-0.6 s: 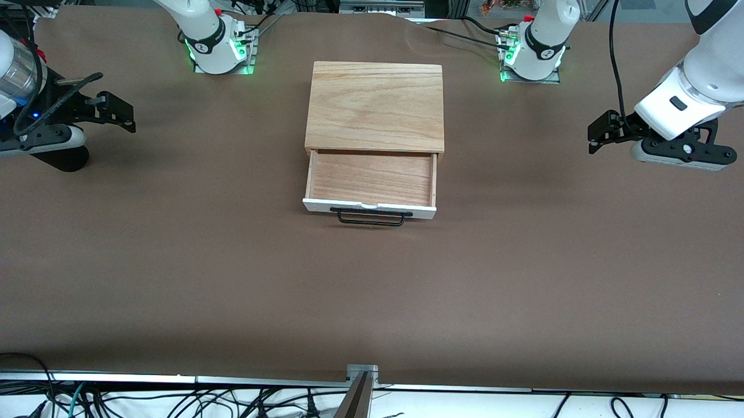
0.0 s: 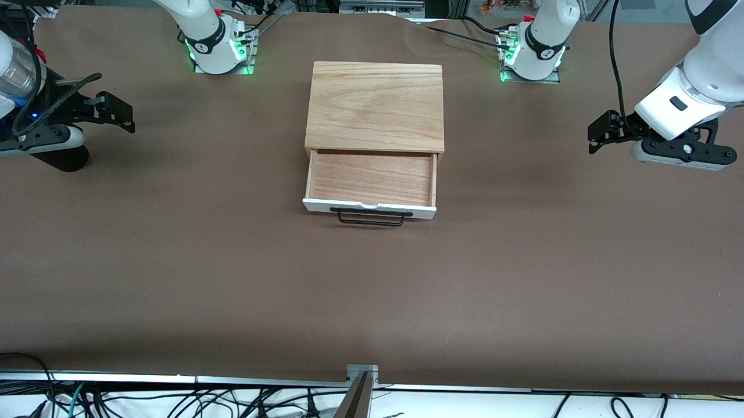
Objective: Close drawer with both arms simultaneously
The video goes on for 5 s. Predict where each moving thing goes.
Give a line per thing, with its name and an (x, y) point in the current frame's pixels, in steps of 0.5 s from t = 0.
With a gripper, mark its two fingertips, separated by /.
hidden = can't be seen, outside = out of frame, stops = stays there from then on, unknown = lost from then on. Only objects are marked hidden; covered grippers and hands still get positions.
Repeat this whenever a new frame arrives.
robot's left gripper: (592, 149)/(639, 156) (592, 149)/(639, 156) (592, 149)/(639, 156) (592, 149)/(639, 156) (592, 149)/(639, 156) (587, 151)/(634, 158) (530, 163)/(568, 173) (437, 213)/(467, 222) (397, 231)/(427, 239) (386, 224)/(415, 233) (384, 212)/(411, 220)
robot's right gripper: (83, 135)/(131, 129) (83, 134)/(131, 128) (84, 134)/(131, 127) (86, 134)/(133, 127) (88, 134)/(135, 127) (119, 142)/(160, 133) (230, 186)/(263, 173) (290, 214)/(320, 204) (310, 220)/(338, 212) (312, 216)/(339, 209) (314, 212)/(342, 205)

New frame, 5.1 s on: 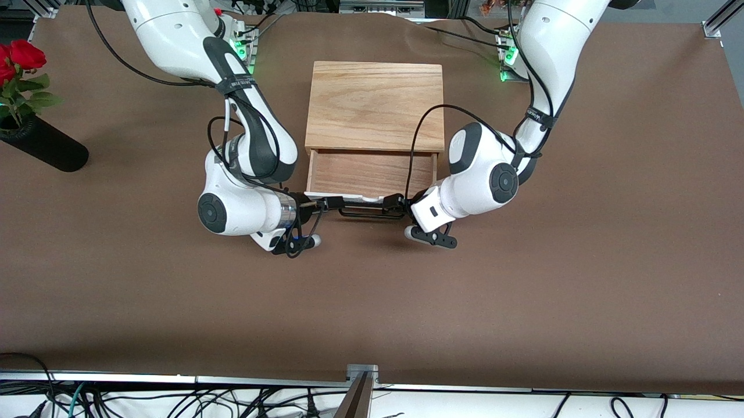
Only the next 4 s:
white-fronted wooden drawer: (372, 176) (373, 158) (374, 142) stops
robot's left gripper: (384, 210)/(412, 218) (387, 187)/(415, 196) (396, 162)/(423, 172) (398, 154)/(425, 164) (415, 166)/(443, 178) (490, 200)/(528, 214) (588, 182)/(636, 188) (584, 148)/(630, 154) (584, 150)/(630, 156)
robot's right gripper: (315, 210)/(342, 204) (323, 189)/(350, 183) (318, 170)/(345, 164) (316, 162)/(343, 157) (274, 187)/(303, 181) (182, 203)/(221, 196) (126, 163)/(170, 159) (96, 162)/(140, 157) (90, 157)/(135, 151)

